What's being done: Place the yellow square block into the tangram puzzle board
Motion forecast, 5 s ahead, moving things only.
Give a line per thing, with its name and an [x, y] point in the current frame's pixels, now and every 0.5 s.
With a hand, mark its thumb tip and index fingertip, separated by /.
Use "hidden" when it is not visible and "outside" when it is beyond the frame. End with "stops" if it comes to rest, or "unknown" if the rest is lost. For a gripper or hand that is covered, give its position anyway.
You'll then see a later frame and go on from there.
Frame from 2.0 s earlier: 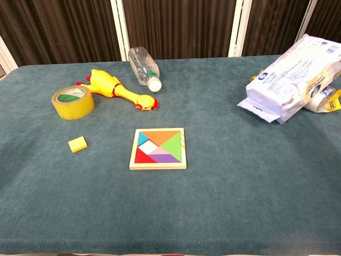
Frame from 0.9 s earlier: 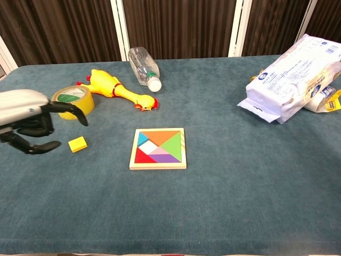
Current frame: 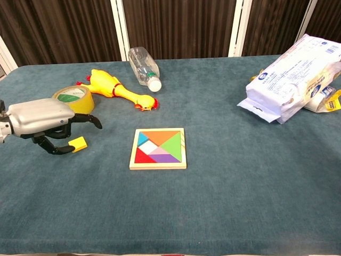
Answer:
yellow square block: [78, 145] [78, 145] [78, 145] [78, 144] [77, 143] [83, 139] [104, 139] [125, 140] [144, 137] [155, 139] [153, 142]
five-fingered robot hand: [74, 148]/[101, 128] [70, 150]/[94, 135] [70, 152]/[91, 139] [71, 151]/[87, 141] [71, 150]/[85, 141] [77, 146]/[92, 136] [98, 147]/[113, 136] [120, 148]/[134, 136] [140, 144]/[153, 131] [153, 147]/[163, 133] [151, 150]/[161, 137]

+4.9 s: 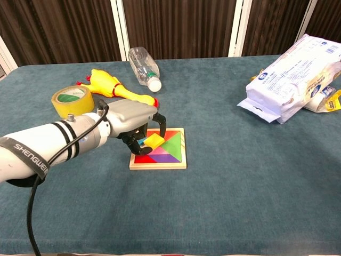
yellow square block: [154, 142] [149, 143] stops
five-fingered robot hand: [151, 149]/[162, 137] [147, 151]/[157, 139] [148, 153]/[158, 141] [145, 153]/[156, 141] [145, 153]/[156, 141] [145, 153]/[156, 141] [146, 154]/[157, 142] [145, 153]/[159, 140] [148, 154]/[164, 138] [148, 161]/[164, 146] [146, 164]/[163, 149]

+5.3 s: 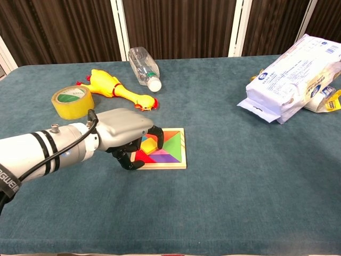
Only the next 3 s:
five-fingered robot hand: [144, 163]/[160, 149] [142, 162]/[158, 148] [142, 162]/[158, 148] [143, 165]/[158, 151] [141, 163]/[156, 150] [142, 159]/[159, 143] [76, 139]/[95, 109]

